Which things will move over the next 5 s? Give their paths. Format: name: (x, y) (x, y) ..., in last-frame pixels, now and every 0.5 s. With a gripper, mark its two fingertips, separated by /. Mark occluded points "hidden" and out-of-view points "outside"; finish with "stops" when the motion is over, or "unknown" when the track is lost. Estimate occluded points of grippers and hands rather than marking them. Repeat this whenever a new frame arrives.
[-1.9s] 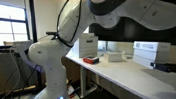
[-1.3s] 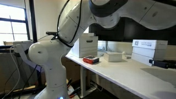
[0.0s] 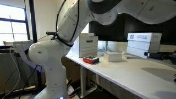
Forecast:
stack of white boxes: (144, 45) (139, 43) (134, 40) (130, 38) (127, 37) (127, 37) (127, 37) (127, 39) (127, 39) (124, 40) (118, 38)
gripper: (153, 54)/(145, 54) (148, 52)/(140, 52) (143, 49)/(135, 49) (138, 47)/(131, 46) (136, 46)/(128, 45) (135, 46)/(128, 45) (135, 46)/(128, 46) (135, 48)/(128, 47) (135, 48)/(128, 48) (133, 49)/(127, 48) (132, 48)/(127, 48)

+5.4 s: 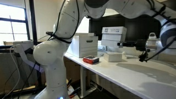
stack of white boxes: (114, 37) (109, 36) (105, 34) (101, 32) (97, 31) (94, 30) (93, 30) (93, 29) (91, 28) (90, 26) (87, 26)
gripper: (121, 45)/(118, 44) (113, 42)/(110, 42) (112, 41)/(110, 41) (109, 39)/(106, 38) (104, 37)/(102, 37) (101, 37)/(98, 36) (100, 35)/(97, 35) (100, 36)/(97, 35) (99, 34)/(96, 34) (97, 32)/(95, 32) (94, 31)/(92, 31)

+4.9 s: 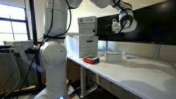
stack of white boxes: (87, 26) (85, 25) (84, 23) (84, 23) (84, 23) (85, 24) (86, 25) (86, 24) (85, 23) stops
gripper: (95, 31)/(93, 31) (92, 30)/(91, 30) (92, 29)/(90, 29) (91, 28)/(90, 28) (92, 29)/(90, 29) (92, 29)/(91, 29) (93, 30)/(92, 30) (93, 29)/(92, 29) (92, 28)/(91, 27) stops

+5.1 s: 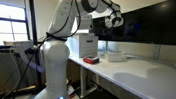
stack of white boxes: (84, 22) (84, 23) (84, 25) (83, 26) stops
gripper: (91, 27)/(90, 27) (91, 28)/(89, 28) (91, 29)/(89, 29) (89, 30)/(87, 30) (89, 30)/(87, 30) (89, 29)/(87, 29) (90, 29)/(88, 29) (94, 28)/(91, 28) (100, 28)/(97, 28) (104, 28)/(100, 28) (104, 27)/(99, 26)

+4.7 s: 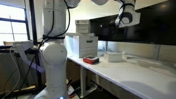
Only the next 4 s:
gripper: (104, 27)/(100, 27) (103, 27)/(98, 27) (103, 31)/(98, 29) (106, 29)/(102, 27) (105, 26)/(104, 25) (99, 26)/(101, 25) (95, 26)/(100, 24) (96, 27)/(103, 25) (96, 27)/(103, 25)

